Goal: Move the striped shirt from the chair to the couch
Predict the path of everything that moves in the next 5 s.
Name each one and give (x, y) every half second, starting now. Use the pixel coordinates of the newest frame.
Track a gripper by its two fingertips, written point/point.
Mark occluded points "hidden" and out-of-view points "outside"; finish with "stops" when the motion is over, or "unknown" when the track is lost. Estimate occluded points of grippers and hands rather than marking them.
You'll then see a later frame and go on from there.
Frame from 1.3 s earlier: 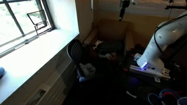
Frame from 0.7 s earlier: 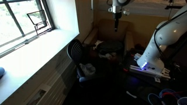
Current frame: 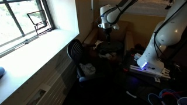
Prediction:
gripper: (108, 40)/(109, 44) (106, 51)/(107, 57) (105, 52)/(106, 58) (101, 56)/(102, 62) (102, 61)/(103, 67) (96, 62)/(97, 68) (96, 66)/(97, 72) (91, 65)/(92, 71) (89, 63)/(88, 68) (90, 64)/(89, 69) (90, 65)/(90, 69)

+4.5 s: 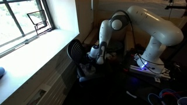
blue striped shirt: (88, 69) (88, 69) (88, 69) (88, 69) (89, 66) (90, 57) (90, 48) (90, 39) (97, 30) (108, 20) (112, 22)
gripper: (90, 64)/(89, 69) (90, 66)/(90, 69) (91, 67)/(90, 68) (89, 66)/(89, 66) (88, 58)/(88, 58) (90, 43)/(90, 43) (91, 34)/(91, 34) (91, 19)/(90, 19) (98, 5)/(97, 4) outside outside

